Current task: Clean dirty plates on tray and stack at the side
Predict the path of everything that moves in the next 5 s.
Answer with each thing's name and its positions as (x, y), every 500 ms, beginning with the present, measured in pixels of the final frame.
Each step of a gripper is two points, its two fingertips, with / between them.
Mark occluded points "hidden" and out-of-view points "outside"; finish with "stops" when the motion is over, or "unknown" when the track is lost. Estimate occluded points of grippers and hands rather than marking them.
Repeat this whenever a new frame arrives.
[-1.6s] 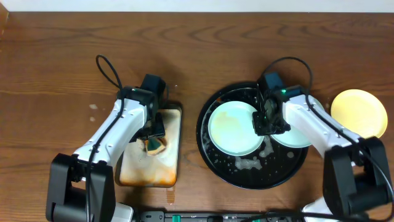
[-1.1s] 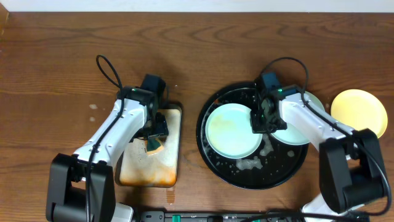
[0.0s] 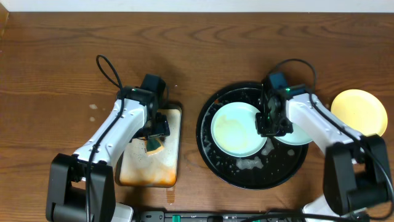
pale green plate: (239, 129) (238, 130) (237, 130) (238, 128) (238, 128) (240, 124) (242, 120) (243, 115) (246, 106) (248, 104) (249, 104)
robot's right gripper: (261, 134)/(268, 134) (259, 132)/(263, 132) (262, 127)/(262, 127) (269, 112)/(269, 112) (262, 133)/(267, 133) (255, 130)/(255, 130) (268, 112)/(268, 112) (260, 105)/(260, 105) (266, 100)/(266, 100) stops

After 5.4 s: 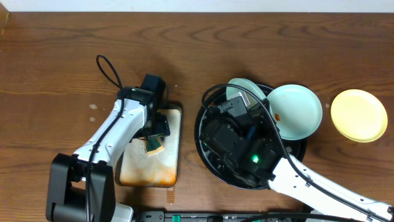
pale green plate: (249, 104) (249, 104) (249, 104) (249, 104) (255, 104) (283, 99) (324, 109) (364, 120) (360, 115) stops
robot's right gripper: (266, 100)/(266, 100) (266, 100)/(266, 100) (266, 100)/(266, 100) (266, 100)/(266, 100) (275, 99)/(275, 99) (327, 99)/(327, 99) outside outside (355, 100)/(365, 111) (323, 99)/(337, 103) (319, 107)/(325, 108)

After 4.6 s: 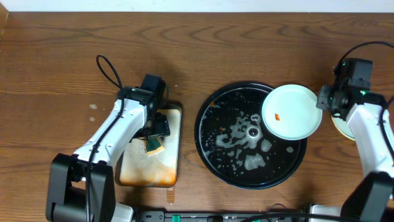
pale green plate: (292, 112) (288, 113) (285, 113) (283, 113) (283, 113) (274, 117) (259, 124) (247, 129) stops
robot's left gripper: (136, 139)/(163, 134) (136, 139)/(163, 134) (136, 139)/(163, 134) (136, 139)/(163, 134) (136, 139)/(163, 134) (136, 139)/(163, 134) (136, 139)/(163, 134) (136, 139)/(163, 134) (136, 139)/(163, 134) (138, 135)/(164, 131) (148, 138)/(174, 133)
robot's right gripper: (326, 98)/(338, 101) (320, 108)/(324, 108) (317, 118)/(317, 118) (287, 120)/(291, 120) (306, 98)/(318, 98) (308, 108)/(308, 108) (299, 113)/(299, 113) (276, 125)/(276, 125) (274, 127)/(274, 127) (273, 127)/(273, 127) (269, 130)/(275, 130)

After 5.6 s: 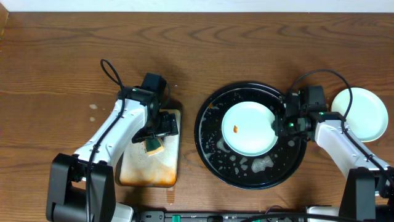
robot's left gripper: (149, 138)/(175, 133) (149, 139)/(174, 134) (149, 139)/(174, 134) (149, 145)/(172, 140) (153, 145)/(155, 144) (141, 145)/(159, 140) (147, 140)/(155, 138) (148, 145)/(162, 142) (154, 146)/(158, 145) (158, 143)/(159, 143) (155, 142)/(156, 142)
robot's right gripper: (273, 126)/(278, 126) (271, 121)/(271, 121) (271, 125)/(271, 125) stops

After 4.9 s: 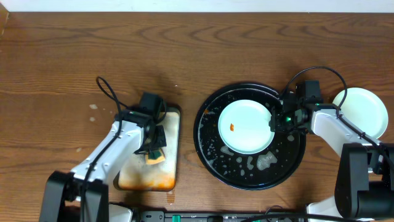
pale green plate: (246, 126) (246, 126) (246, 126) (246, 126) (246, 126) (246, 126) (246, 126) (245, 126) (244, 126) (255, 129) (260, 125)
green and yellow sponge: (155, 154) (156, 147) (173, 131) (190, 114) (228, 117) (246, 129) (242, 132) (229, 128) (216, 121) (166, 119) (149, 143)
robot's left gripper: (155, 147)/(156, 147) (156, 139)/(157, 139) (155, 146)/(157, 146) (179, 109)/(181, 109) (231, 115)/(232, 115) (249, 125)/(250, 126) (243, 128)/(244, 128) (225, 123)/(226, 123) (216, 113)/(217, 114) (161, 108)/(162, 107) (142, 139)/(143, 138)
robot's right gripper: (271, 125)/(271, 125) (271, 125)/(271, 125) (271, 125)/(271, 125) (271, 125)/(271, 125) (271, 125)/(271, 125) (271, 125)/(271, 125) (270, 126)/(270, 126) (270, 126)/(270, 126) (270, 128)/(270, 128) (283, 128)/(283, 128) (288, 125)/(288, 125)

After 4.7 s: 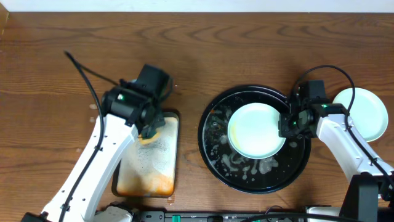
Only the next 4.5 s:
pale green plate: (257, 131) (262, 122) (264, 127) (263, 121) (261, 120) (260, 119) (261, 118) stops
green and yellow sponge: (149, 133) (149, 150) (148, 153) stops
robot's left gripper: (145, 121)/(146, 121) (144, 142)/(147, 141) (136, 145)/(159, 138) stops
robot's right gripper: (285, 130)/(285, 130) (292, 116)/(292, 116) (290, 117)/(290, 117) (284, 113)/(284, 113) (282, 111)/(282, 111) (279, 111)/(279, 111) stops

